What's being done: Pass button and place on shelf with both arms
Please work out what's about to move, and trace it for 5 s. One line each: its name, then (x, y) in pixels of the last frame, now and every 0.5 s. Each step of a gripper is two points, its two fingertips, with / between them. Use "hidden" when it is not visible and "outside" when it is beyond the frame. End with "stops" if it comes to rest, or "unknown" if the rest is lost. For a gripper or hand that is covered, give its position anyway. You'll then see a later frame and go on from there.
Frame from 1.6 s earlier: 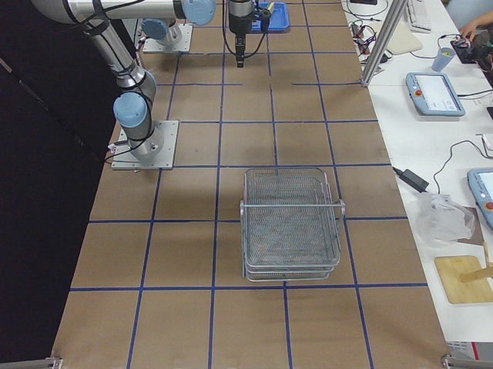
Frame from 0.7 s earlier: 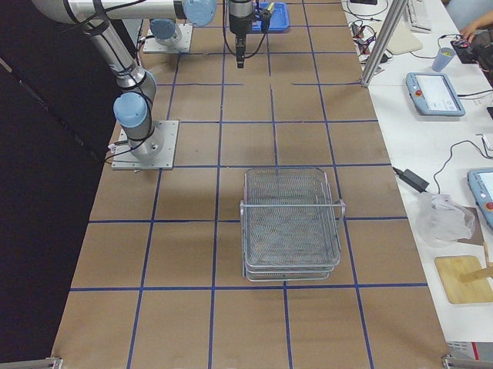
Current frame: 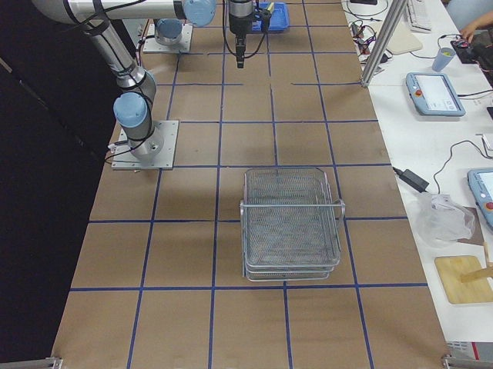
robot's left gripper: outside (269, 1)/(256, 2) (265, 16)/(250, 16) (263, 20)/(249, 20) (262, 18)/(248, 19) (259, 20)/(245, 21) (258, 21)/(248, 22) (262, 19)/(256, 19) (274, 16)/(267, 17) (283, 27)/(275, 28) (280, 31)/(271, 31)
robot's right gripper: (242, 54)/(241, 69) (242, 53)/(241, 68) (242, 53)/(241, 69) (242, 54)/(241, 69) (242, 54)/(241, 69) (242, 54)/(241, 69) (245, 52)/(244, 67) (246, 51)/(245, 66) (246, 50)/(245, 66) (256, 53)/(253, 70) (258, 54)/(260, 71)

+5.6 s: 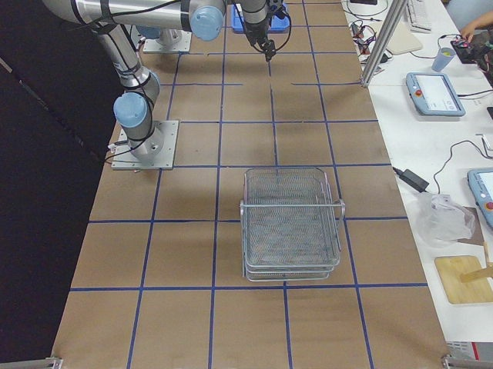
robot's left gripper: (269, 28)/(259, 28) (267, 26)/(257, 26) (266, 24)/(257, 25) (266, 24)/(257, 24) (267, 23)/(257, 24) (266, 23)/(256, 23) (264, 21)/(254, 21) (263, 20)/(253, 20) (263, 19)/(253, 20) (263, 19)/(253, 19) (270, 11)/(251, 13)
robot's right gripper: (254, 47)/(270, 60) (251, 46)/(273, 53) (250, 37)/(272, 42) (248, 29)/(269, 35) (243, 23)/(264, 30) (242, 22)/(264, 25) (245, 22)/(267, 23) (244, 20)/(267, 21) (247, 20)/(265, 21) (251, 21)/(261, 22) (252, 22)/(262, 22)

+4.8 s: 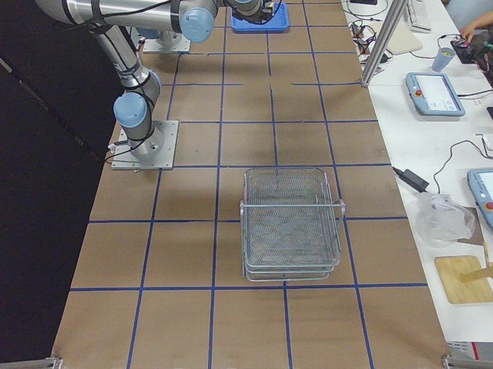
blue and red push button: hidden hidden hidden hidden (277, 139) (274, 161) (281, 173) (282, 177) stops
robot's left gripper: (264, 17)/(253, 18) (273, 4)/(251, 8) outside/(250, 4) outside/(254, 0) outside/(252, 2) stops
robot's right gripper: (251, 22)/(261, 22) (253, 24)/(263, 24) (268, 56)/(278, 58) (279, 99)/(288, 104) (269, 138)/(278, 145) (266, 161)/(275, 168) (274, 174)/(283, 182) (275, 177)/(284, 184) (275, 177)/(283, 185) (274, 177)/(284, 185) (269, 163)/(289, 180)

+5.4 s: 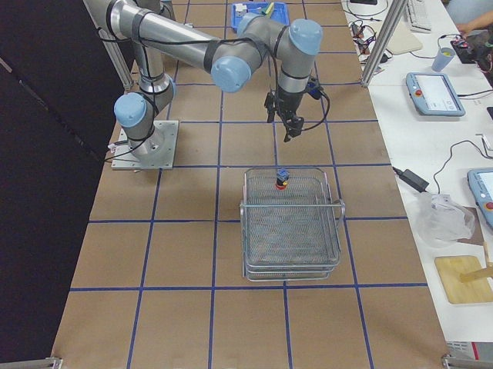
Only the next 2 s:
robot's right gripper: (270, 121)/(284, 139) (267, 74)/(271, 91) (262, 52)/(263, 67) (257, 48)/(255, 64) (252, 52)/(250, 67)

